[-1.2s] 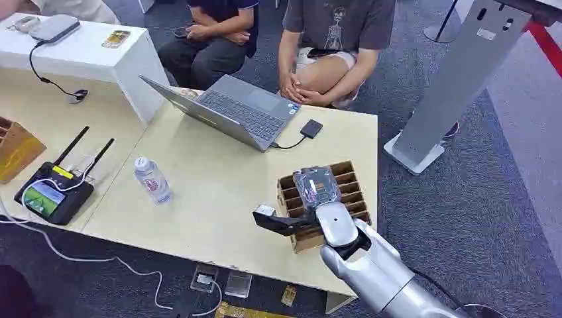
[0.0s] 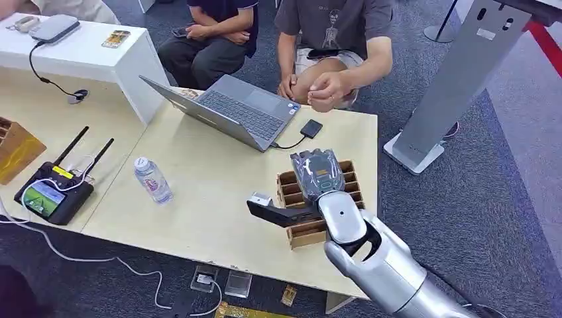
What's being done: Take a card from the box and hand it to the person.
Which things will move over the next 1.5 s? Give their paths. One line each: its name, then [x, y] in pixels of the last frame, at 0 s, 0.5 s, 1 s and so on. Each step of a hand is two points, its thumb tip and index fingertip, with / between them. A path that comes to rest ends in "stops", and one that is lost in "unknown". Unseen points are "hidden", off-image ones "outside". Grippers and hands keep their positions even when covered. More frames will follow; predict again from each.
five-fingered robot hand: [298, 170]/[294, 158] [309, 144]/[306, 130] [316, 122]/[314, 108] [306, 119]/[301, 105]
right hand of person in gray: [310, 89]/[309, 96] [321, 101]/[323, 111] [330, 108]/[332, 120] [327, 106]/[330, 117]

